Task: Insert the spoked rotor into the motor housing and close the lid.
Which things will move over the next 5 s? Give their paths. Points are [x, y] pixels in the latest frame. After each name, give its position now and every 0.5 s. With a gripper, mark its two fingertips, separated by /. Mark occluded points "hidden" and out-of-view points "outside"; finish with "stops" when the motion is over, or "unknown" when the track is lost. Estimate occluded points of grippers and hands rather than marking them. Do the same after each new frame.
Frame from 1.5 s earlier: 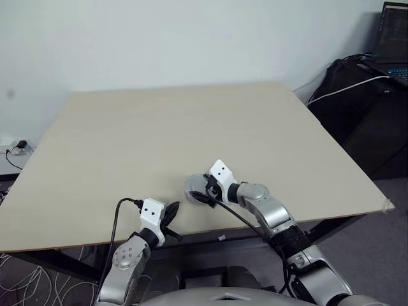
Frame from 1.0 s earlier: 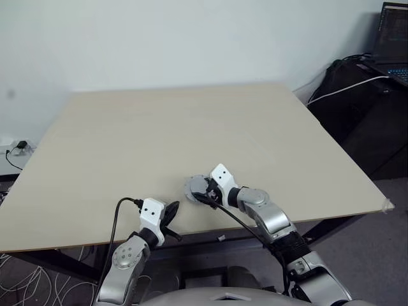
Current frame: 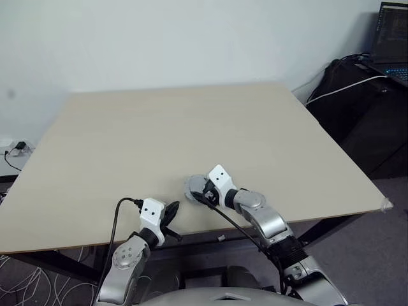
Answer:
left gripper: [177, 201]/[179, 203] [177, 201]/[179, 203] [177, 201]/[179, 203] [177, 201]/[179, 202] [177, 201]/[178, 202] [176, 188]/[178, 190] [182, 182]/[183, 184] [186, 181]/[187, 184] [189, 181]/[190, 183] [191, 180]/[192, 183] [192, 180]/[193, 183]
right gripper: [191, 192]/[206, 178] [191, 192]/[205, 178] [191, 192]/[205, 178] [191, 192]/[205, 178] [192, 193]/[205, 178] [192, 193]/[204, 179] [192, 193]/[205, 179] [192, 193]/[205, 179] [192, 193]/[205, 179] [190, 190]/[205, 176] [186, 183]/[205, 168]

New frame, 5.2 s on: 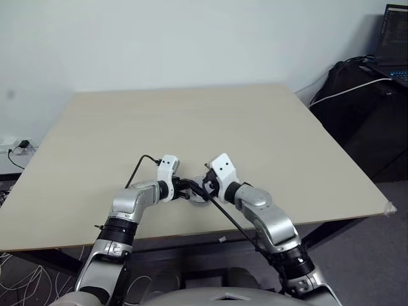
right gripper: [184, 180]/[205, 164] [201, 186]/[212, 180] [218, 193]/[219, 196] [213, 187]/[217, 193] [207, 186]/[214, 194] [202, 185]/[212, 194] [205, 182]/[213, 197] [205, 184]/[212, 197] [206, 185]/[210, 193] [204, 185]/[208, 193] [197, 181]/[208, 197]

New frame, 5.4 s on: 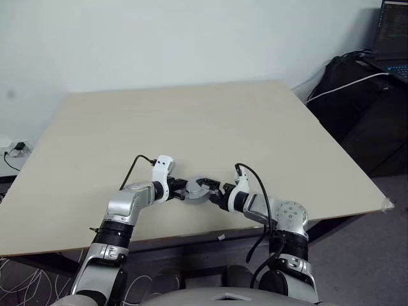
round gray lid: [196, 187] [198, 187] [196, 187] [196, 186] [196, 183] [193, 183] [193, 172] [181, 169] [172, 171] [169, 179] [168, 183]
gray motor housing: [197, 190] [198, 191] [197, 191] [196, 190] [196, 187] [193, 187] [194, 177] [182, 173] [173, 175] [170, 183] [169, 187]
left gripper: [187, 180]/[188, 184] [190, 180]/[190, 184] [188, 180]/[188, 184] [187, 180]/[187, 184] [185, 179]/[186, 182] [186, 161]/[184, 169] [160, 184]/[159, 192] [168, 182]/[169, 193] [169, 179]/[172, 193] [168, 178]/[170, 190] [167, 179]/[168, 189]
right gripper: [196, 180]/[208, 197] [198, 180]/[210, 196] [196, 186]/[206, 197] [198, 186]/[205, 196] [199, 181]/[206, 192] [198, 180]/[205, 191] [200, 171]/[205, 182] [188, 168]/[194, 179] [180, 169]/[187, 180] [177, 176]/[184, 187] [176, 181]/[184, 193]

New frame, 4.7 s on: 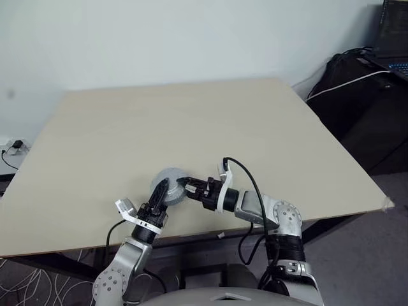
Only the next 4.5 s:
round gray lid: [169, 183] [168, 183] [166, 183] [136, 161] [138, 161] [143, 162] [142, 165] [141, 168] stops
gray motor housing: [170, 187] [168, 187] [166, 187] [136, 164] [138, 164] [144, 166] [143, 168] [142, 171] stops
left gripper: [168, 178]/[169, 189] [166, 179]/[167, 189] [162, 179]/[163, 189] [133, 157]/[135, 166] [135, 156]/[136, 164] [142, 154]/[140, 167] [145, 164]/[138, 179] [150, 184]/[135, 198] [163, 182]/[138, 185] [164, 187]/[138, 185]
right gripper: [177, 180]/[184, 191] [175, 181]/[184, 194] [190, 171]/[196, 187] [198, 191]/[217, 183] [197, 192]/[216, 178] [196, 193]/[215, 179] [197, 194]/[216, 180] [198, 193]/[217, 180] [219, 187]/[243, 178] [231, 193]/[256, 186]

